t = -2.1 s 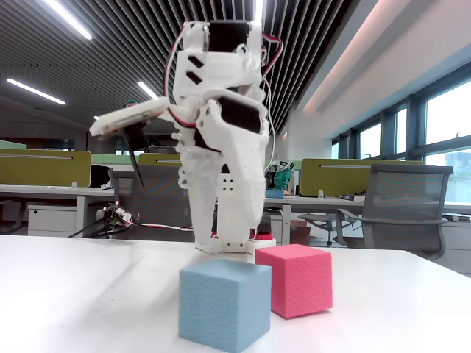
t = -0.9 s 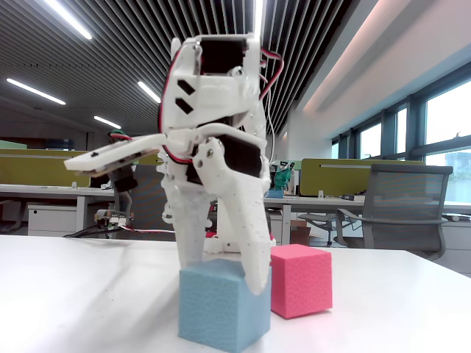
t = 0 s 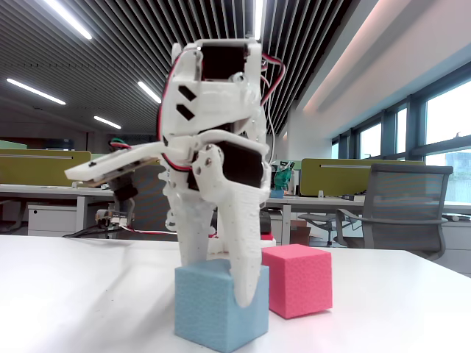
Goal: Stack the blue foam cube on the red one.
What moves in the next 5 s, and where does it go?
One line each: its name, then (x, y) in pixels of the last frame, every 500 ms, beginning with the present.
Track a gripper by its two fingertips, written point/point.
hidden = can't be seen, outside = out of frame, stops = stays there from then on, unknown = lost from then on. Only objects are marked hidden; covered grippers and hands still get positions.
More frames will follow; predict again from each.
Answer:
blue foam cube: (222, 302) (239, 231) (255, 159) (270, 126) (281, 152) (287, 178) (286, 205) (286, 222) (287, 224) stops
white robot gripper: (197, 293)/(244, 306) (214, 227)/(253, 222) (230, 161)/(263, 138) (245, 132)/(274, 101) (258, 157)/(287, 134) (266, 181)/(294, 166) (266, 205)/(293, 196) (267, 220)/(293, 216) (267, 222)/(294, 218) (267, 222)/(304, 208) (269, 196)/(302, 168)

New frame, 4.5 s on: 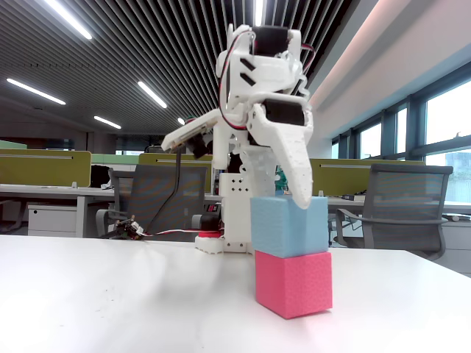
white robot gripper: (267, 222)/(304, 208) (269, 196)/(302, 168) (265, 165)/(291, 121) (255, 155)/(268, 104) (244, 166)/(251, 117) (239, 170)/(242, 121) (237, 168)/(239, 118) (235, 166)/(236, 115) (232, 176)/(233, 127) (230, 191)/(230, 148) (229, 204)/(228, 166)

